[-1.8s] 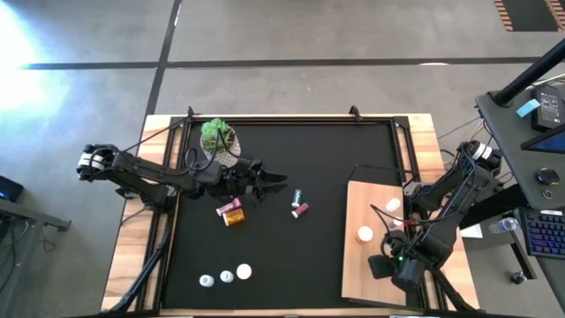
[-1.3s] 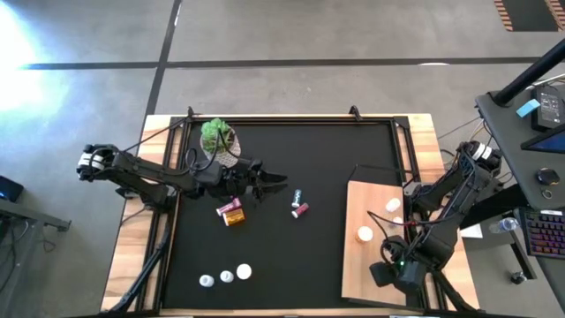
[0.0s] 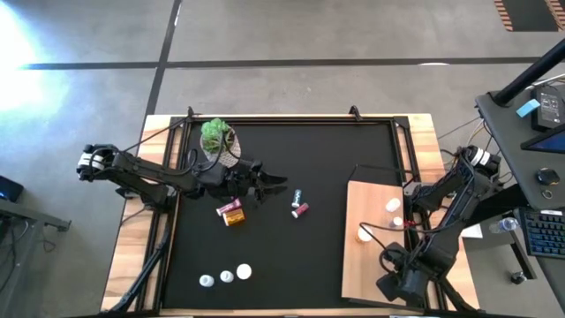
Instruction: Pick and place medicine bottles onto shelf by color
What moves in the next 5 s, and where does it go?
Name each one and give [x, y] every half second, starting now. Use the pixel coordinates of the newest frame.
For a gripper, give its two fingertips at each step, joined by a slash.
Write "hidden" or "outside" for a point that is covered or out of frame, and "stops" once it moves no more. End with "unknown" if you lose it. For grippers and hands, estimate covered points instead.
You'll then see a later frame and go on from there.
right gripper: [389, 276]/[398, 281] [388, 282]/[397, 286] [388, 282]/[397, 286] [386, 279]/[400, 287] [385, 276]/[401, 286] [385, 276]/[401, 286] [385, 276]/[401, 285] [375, 255]/[389, 267] [365, 235]/[377, 249] [359, 224]/[370, 239] [358, 230]/[368, 244]

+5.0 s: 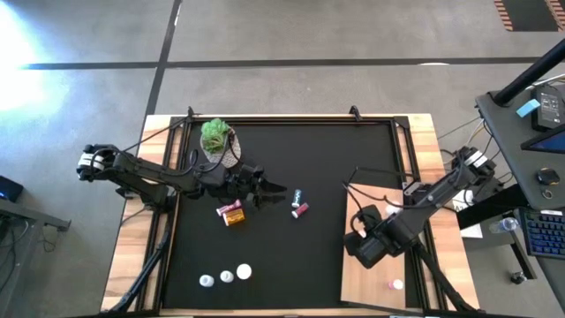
orange bottle with white cap: [364, 237] [364, 237] hidden hidden hidden [393, 255] hidden [393, 255] stops
left gripper: [287, 188]/[286, 197] [287, 187]/[287, 196] [287, 187]/[287, 196] [287, 186]/[287, 195] [287, 186]/[287, 195] [287, 186]/[287, 195] [284, 191]/[284, 200] [277, 201]/[275, 210] [271, 207]/[269, 216] stops
right gripper: [358, 230]/[368, 244] [359, 232]/[367, 243] [378, 245]/[387, 254] [387, 250]/[396, 260] [387, 250]/[396, 260] [384, 247]/[398, 260] [373, 229]/[385, 244] [338, 204]/[344, 220] [309, 198]/[313, 213] [295, 203]/[301, 218] [295, 205]/[303, 217]

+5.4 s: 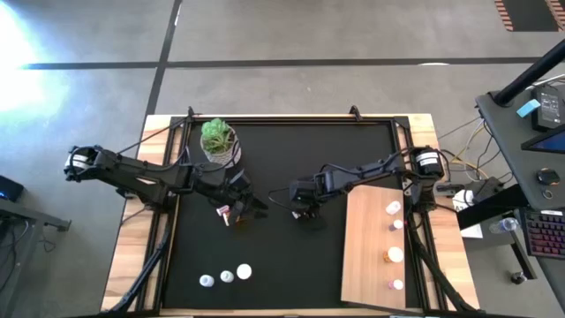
small magenta bottle with white cap: [300, 210] [300, 208] [305, 190] [301, 175] [302, 172] [302, 172] [302, 172] [301, 172] [303, 173] [305, 174] [302, 193]
left gripper: [268, 208]/[267, 216] [269, 208]/[268, 216] [280, 197]/[279, 210] [292, 175]/[293, 188] [297, 168]/[300, 182] [300, 166]/[301, 181] [301, 165]/[302, 180] [303, 164]/[302, 179] [304, 168]/[305, 178] [305, 171]/[307, 178] [303, 191]/[303, 198]
right gripper: [298, 207]/[303, 215] [298, 205]/[303, 213] [304, 187]/[306, 194] [304, 175]/[303, 183] [305, 173]/[303, 181] [305, 173]/[303, 181] [305, 172]/[302, 180] [306, 171]/[304, 181] [316, 171]/[313, 183] [325, 170]/[321, 185] [315, 184]/[312, 200]

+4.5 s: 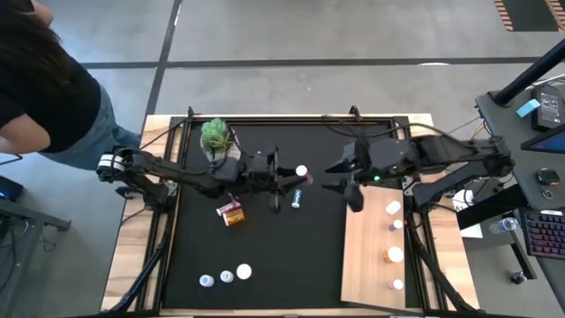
small magenta bottle with white cap: [305, 174] [302, 193] [299, 208] [298, 209] [299, 209] [300, 208] [307, 205] [337, 209] [356, 212] hidden hidden
left gripper: [305, 171]/[307, 178] [303, 191]/[303, 198] [302, 206]/[300, 214] [301, 208]/[298, 216] [301, 207]/[299, 216] [304, 203]/[300, 217] [305, 200]/[302, 217] [304, 197]/[303, 215] [304, 195]/[304, 213] stops
right gripper: [325, 170]/[321, 185] [315, 184]/[312, 200] [305, 196]/[304, 212] [298, 201]/[298, 216] [298, 202]/[299, 215] [299, 203]/[300, 212] [306, 202]/[307, 210] [335, 206]/[338, 214] [361, 213]/[365, 220] [374, 220]/[379, 227] [376, 220]/[381, 227]

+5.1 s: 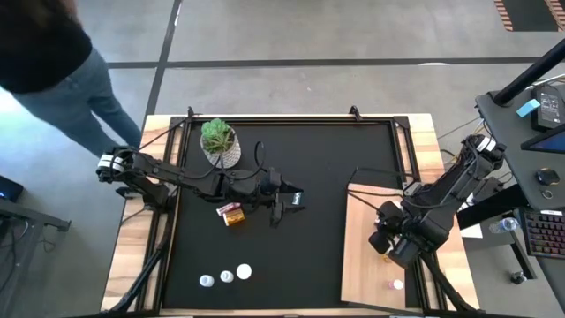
long purple bottle with pink cap: [229, 208] [229, 208] [229, 208] [229, 208] [229, 208] hidden hidden hidden hidden hidden [278, 216]
amber pill bottle: [233, 216] [233, 216] [233, 216] [233, 216] [233, 216] [233, 217] [235, 217] [238, 216] [240, 216] [244, 220] [246, 223]
left gripper: [305, 191]/[305, 208] [305, 190]/[305, 208] [289, 196]/[288, 212] [270, 204]/[265, 218] [250, 211]/[243, 223] [228, 206]/[227, 219] [224, 204]/[225, 217] [225, 205]/[227, 214] [227, 206]/[228, 214] [252, 211]/[251, 219] [278, 216]/[275, 223]
right gripper: [376, 220]/[381, 227] [376, 220]/[381, 227] [376, 218]/[378, 227] [376, 216]/[374, 226] [375, 213]/[370, 226] [371, 207]/[365, 219] [371, 206]/[364, 217] [370, 205]/[363, 216] [370, 205]/[363, 216] [358, 200]/[352, 214] [340, 200]/[335, 216]

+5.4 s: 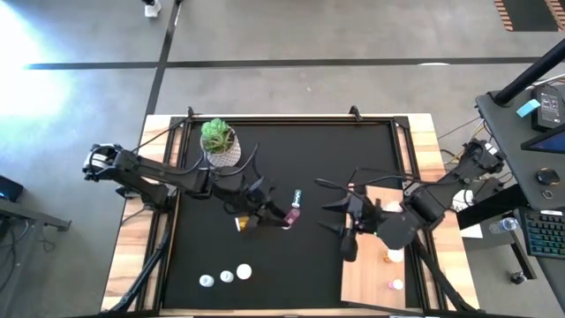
long purple bottle with pink cap: [290, 218] [299, 217] [301, 216] [303, 212] [306, 207] [320, 186] [325, 172] [320, 166] [320, 158] [309, 160] [303, 161]
left gripper: [290, 218]/[288, 225] [299, 217]/[297, 225] [302, 215]/[301, 223] [305, 211]/[303, 219] [306, 207]/[303, 217] [306, 192]/[305, 206] [307, 175]/[305, 192] [308, 157]/[303, 174] [308, 143]/[302, 162] stops
right gripper: [321, 207]/[318, 223] [307, 204]/[307, 224] [302, 200]/[300, 219] [303, 202]/[300, 216] [307, 201]/[304, 209] [324, 180]/[319, 188] [332, 165]/[326, 174] [327, 161]/[321, 171] [328, 154]/[321, 167] [316, 156]/[311, 168] [310, 157]/[305, 169]

